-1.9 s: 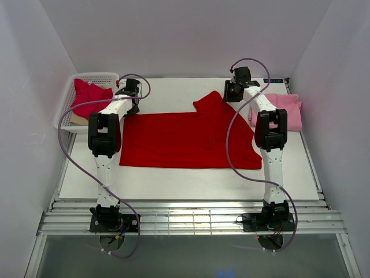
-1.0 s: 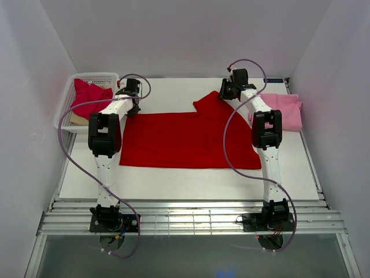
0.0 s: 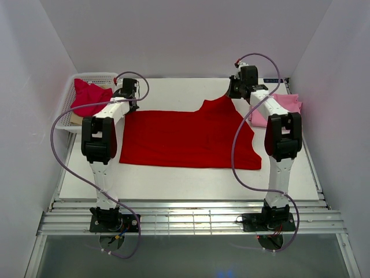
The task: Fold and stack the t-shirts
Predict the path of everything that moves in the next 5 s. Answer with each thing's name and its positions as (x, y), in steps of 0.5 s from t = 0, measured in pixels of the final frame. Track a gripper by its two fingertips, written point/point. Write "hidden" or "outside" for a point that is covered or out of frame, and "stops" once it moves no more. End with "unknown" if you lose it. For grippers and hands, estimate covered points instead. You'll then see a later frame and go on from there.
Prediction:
red t-shirt: (193, 137) (190, 141) (190, 145) (191, 146) stops
left gripper: (127, 113)/(129, 113) (126, 119)/(128, 119) (125, 124)/(127, 124) (124, 133)/(126, 133) (118, 138)/(126, 137) (125, 134)/(137, 131) (127, 143)/(141, 139) (129, 147)/(143, 143) (129, 142)/(143, 139) stops
right gripper: (227, 97)/(228, 94) (233, 115)/(234, 113) (238, 125)/(239, 123) (241, 136)/(242, 134) (239, 142)/(247, 144) (224, 125)/(236, 125) (211, 125)/(223, 124) (206, 128)/(216, 127) (209, 135)/(215, 134) (210, 155)/(218, 152) (212, 160)/(225, 156)

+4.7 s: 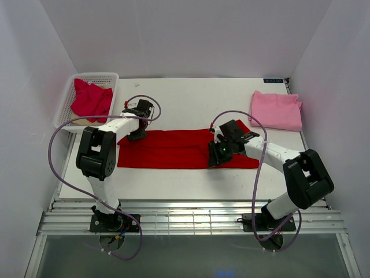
left gripper: (128, 141)/(143, 138) (128, 142)/(143, 140) (128, 144)/(142, 141) (128, 144)/(142, 142) (128, 144)/(142, 142) (127, 145)/(142, 142) (125, 143)/(140, 140) (123, 140)/(138, 137) (122, 139)/(137, 136) stops
right gripper: (209, 167)/(220, 162) (215, 154)/(229, 151) (221, 141)/(237, 140) (223, 146)/(234, 143) (228, 149)/(239, 147) (229, 148)/(242, 147) (231, 138)/(244, 137) (233, 127)/(245, 127) (235, 127)/(246, 127) (238, 127)/(248, 126) (240, 129)/(249, 127)

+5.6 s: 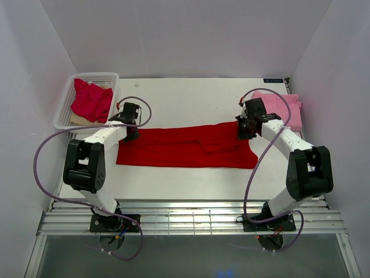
red t-shirt: (189, 147) (189, 147) (188, 143) (187, 142) (190, 146) (191, 147) (191, 144) (192, 142) (194, 140) (196, 138) (197, 138)
left gripper: (123, 141)/(138, 138) (131, 149)/(144, 146) (137, 156)/(150, 152) (150, 173)/(164, 168) (167, 177)/(184, 174) (164, 183)/(181, 182) (168, 181)/(185, 180) (169, 180)/(187, 180) (165, 182)/(185, 183) (162, 184)/(183, 185) (160, 186)/(182, 187)
right gripper: (238, 139)/(250, 138) (236, 156)/(248, 153) (229, 138)/(239, 136) (224, 118)/(235, 116) (223, 109)/(235, 108) (217, 134)/(229, 132) (212, 128)/(224, 126) (210, 132)/(222, 130) (215, 156)/(228, 154) (220, 179)/(233, 177) (215, 187)/(230, 186)

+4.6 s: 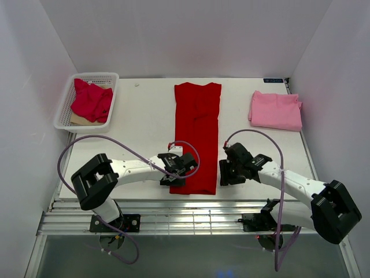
red t-shirt: (197, 138) (197, 138) (197, 139) (197, 139) (196, 134) (196, 123) (195, 116) stops
left gripper: (161, 185)/(183, 186) (160, 187)/(182, 188) (162, 189)/(180, 190) (172, 188)/(177, 188) (178, 175)/(181, 175) (177, 141)/(180, 141) (175, 121)/(178, 121) (174, 114)/(178, 114) (171, 114)/(183, 114) (172, 122)/(188, 122) (176, 139)/(192, 140)
right gripper: (221, 185)/(235, 184) (214, 188)/(228, 187) (209, 193)/(223, 192) (213, 191)/(217, 191) (210, 176)/(213, 175) (209, 150)/(212, 149) (210, 128)/(213, 127) (212, 117)/(216, 116) (210, 113)/(220, 112) (206, 112)/(218, 111) (201, 123)/(211, 122)

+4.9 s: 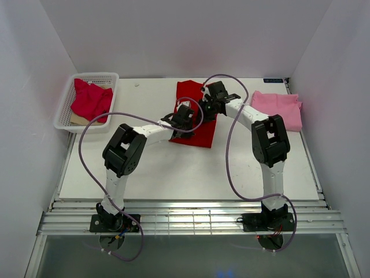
red t-shirt: (195, 114) (197, 125) (198, 135) (198, 137) (198, 137) (197, 139) (198, 141) (198, 141) (198, 141) (198, 142) (197, 144)
left gripper: (176, 137)/(191, 138) (179, 151)/(195, 152) (182, 163)/(198, 164) (183, 162)/(200, 163) (184, 159)/(201, 160) (182, 166)/(199, 167) (186, 168)/(202, 168) (190, 158)/(208, 158) (171, 174)/(191, 176) (171, 177)/(187, 178) (176, 179)/(180, 180)
right gripper: (201, 121)/(211, 120) (201, 133)/(210, 131) (198, 111)/(209, 110) (207, 130)/(218, 128) (208, 144)/(218, 142) (203, 141)/(213, 139) (200, 132)/(212, 132) (212, 130)/(226, 130) (218, 168)/(233, 167) (216, 174)/(231, 173) (218, 178)/(223, 177)

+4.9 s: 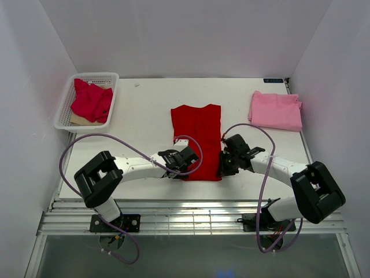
red t-shirt: (197, 143) (199, 153) (200, 149) (200, 148) (202, 160) (200, 152) stops
left gripper: (176, 178)/(180, 178) (176, 189)/(179, 190) (185, 173)/(188, 174) (182, 170)/(186, 171) (179, 181)/(183, 181) (178, 164)/(182, 164) (177, 151)/(181, 151) (177, 148)/(182, 148) (178, 132)/(192, 132) (182, 143)/(198, 143) (186, 153)/(202, 153)
right gripper: (218, 176)/(223, 175) (219, 187)/(224, 187) (217, 173)/(221, 173) (218, 167)/(222, 167) (217, 180)/(221, 181) (218, 166)/(222, 167) (223, 153)/(226, 154) (221, 147)/(227, 147) (219, 128)/(231, 129) (216, 141)/(230, 141) (211, 154)/(225, 153)

